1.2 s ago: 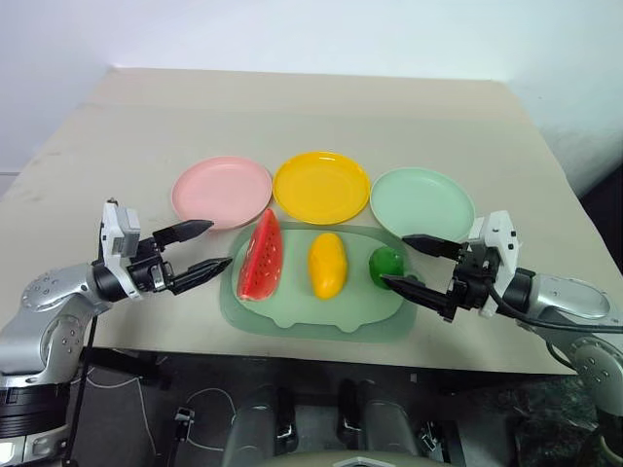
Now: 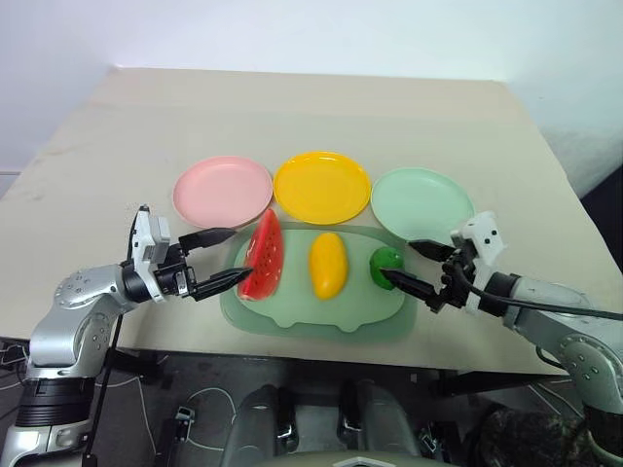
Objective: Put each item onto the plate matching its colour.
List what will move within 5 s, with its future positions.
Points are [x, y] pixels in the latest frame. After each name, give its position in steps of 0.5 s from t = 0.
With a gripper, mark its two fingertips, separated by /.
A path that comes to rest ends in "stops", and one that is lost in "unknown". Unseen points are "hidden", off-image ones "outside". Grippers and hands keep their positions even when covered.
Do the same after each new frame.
green lime: [386, 267] [385, 262] [399, 233] [419, 197] [414, 196] [411, 197] hidden [411, 197] [411, 197] hidden hidden
yellow mango: [327, 265] [327, 265] [327, 265] [327, 265] [327, 265] [326, 265] [324, 264] [328, 258] [340, 224] [331, 180] [307, 182]
red watermelon slice: [261, 259] [261, 259] [261, 259] [261, 259] [261, 259] [260, 259] [258, 259] [258, 259] [256, 260] [250, 262] [247, 262]
left gripper: [236, 232]/[253, 270] [240, 234]/[256, 271] [238, 230]/[255, 268] [233, 228]/[252, 265] [231, 224]/[250, 262] [231, 221]/[250, 259] [233, 219]/[252, 256] [232, 220]/[251, 258] [231, 218]/[251, 255] [228, 214]/[249, 251] [223, 208]/[247, 245]
right gripper: [407, 242]/[381, 270] [397, 248]/[368, 268] [408, 225]/[382, 243] [425, 184]/[403, 205] [420, 181]/[393, 202] [387, 199]/[354, 214] [351, 236]/[321, 251] [336, 248]/[307, 265] [346, 213]/[321, 228] [337, 172]/[313, 186] [323, 159]/[296, 174]

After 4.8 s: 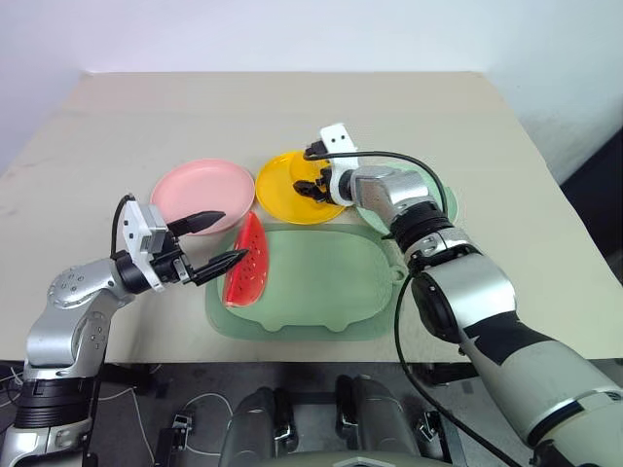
red watermelon slice: [246, 263] [249, 262] [252, 261] [253, 260] [255, 260] [256, 264] [259, 261] [217, 193] [217, 181] [219, 177] [220, 176]
left gripper: [226, 213]/[248, 250] [220, 201]/[245, 236] [212, 203]/[248, 232] [217, 216]/[255, 238] [222, 229]/[262, 245] [235, 250]/[272, 262] [245, 254]/[275, 265] [202, 193]/[233, 201] [202, 183]/[231, 186] [200, 182]/[236, 183] [197, 169]/[236, 177]
right gripper: [317, 171]/[293, 186] [332, 141]/[301, 157] [347, 188]/[318, 210] [352, 181]/[323, 205] [357, 174]/[328, 200] [361, 172]/[331, 197] [366, 175]/[336, 197] [370, 174]/[338, 196] [380, 173]/[347, 195] [387, 174]/[354, 196] [394, 174]/[360, 195]

